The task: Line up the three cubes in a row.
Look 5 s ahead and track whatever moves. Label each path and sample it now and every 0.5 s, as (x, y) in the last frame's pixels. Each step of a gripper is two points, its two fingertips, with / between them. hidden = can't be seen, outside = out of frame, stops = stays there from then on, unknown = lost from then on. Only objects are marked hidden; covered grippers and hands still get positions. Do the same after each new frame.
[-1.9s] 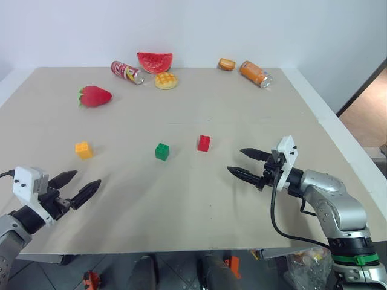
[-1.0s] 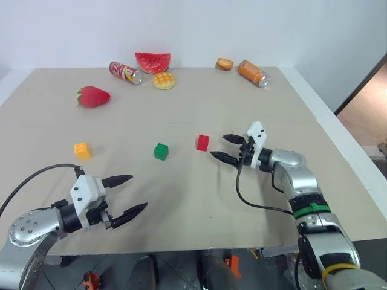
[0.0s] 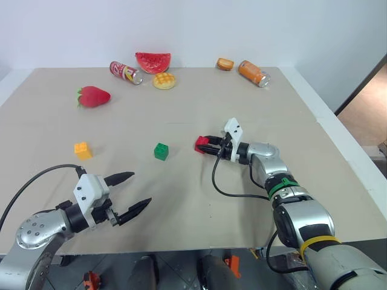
red cube: (201, 144) (206, 182) (201, 176) (206, 178) (210, 180) stops
green cube: (161, 152) (163, 152) (161, 152) (161, 152) (161, 152) (161, 152) (161, 152) (162, 150) (165, 151) (172, 168) (184, 177)
left gripper: (135, 173)/(152, 198) (122, 164)/(138, 187) (126, 168)/(141, 190) (127, 167)/(143, 189) (129, 165)/(145, 186) (141, 161)/(157, 179) (152, 156)/(169, 172) (151, 146)/(169, 156) (160, 148)/(169, 155) (169, 162)/(174, 174) (182, 170)/(184, 183)
right gripper: (203, 137)/(197, 146) (204, 173)/(203, 186) (198, 167)/(197, 181) (203, 168)/(202, 183) (209, 167)/(209, 182) (216, 152)/(217, 172) (223, 137)/(226, 162) (221, 141)/(221, 166) (220, 142)/(220, 168) (224, 145)/(223, 171) (235, 154)/(234, 180)

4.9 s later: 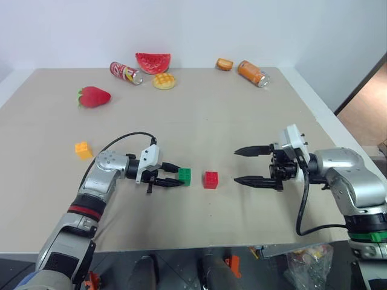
yellow cube: (83, 150) (84, 150) (84, 150) (84, 150) (83, 150) (83, 150) (83, 150) (85, 149) (86, 148) (100, 141) (127, 162)
left gripper: (182, 169)/(184, 182) (181, 171)/(183, 184) (180, 169)/(181, 188) (156, 167)/(160, 191) (106, 164)/(124, 176) (72, 159)/(100, 160) (70, 153)/(95, 155) (74, 151)/(95, 152) (78, 149)/(95, 149) (94, 141)/(107, 142) (123, 159)/(133, 167)
right gripper: (234, 153)/(233, 179) (237, 157)/(237, 183) (239, 157)/(238, 184) (235, 148)/(234, 175) (218, 137)/(217, 164) (204, 133)/(202, 160) (202, 134)/(201, 163) (200, 131)/(198, 159) (198, 129)/(195, 156) (199, 130)/(197, 158) (215, 142)/(213, 169)

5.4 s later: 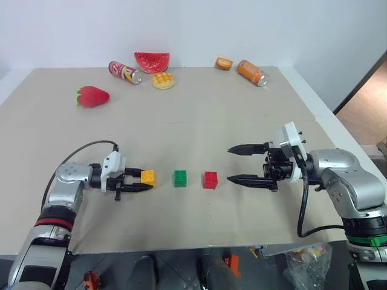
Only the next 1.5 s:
left gripper: (147, 172)/(153, 187) (139, 171)/(143, 188) (129, 169)/(132, 190) (119, 168)/(121, 191)

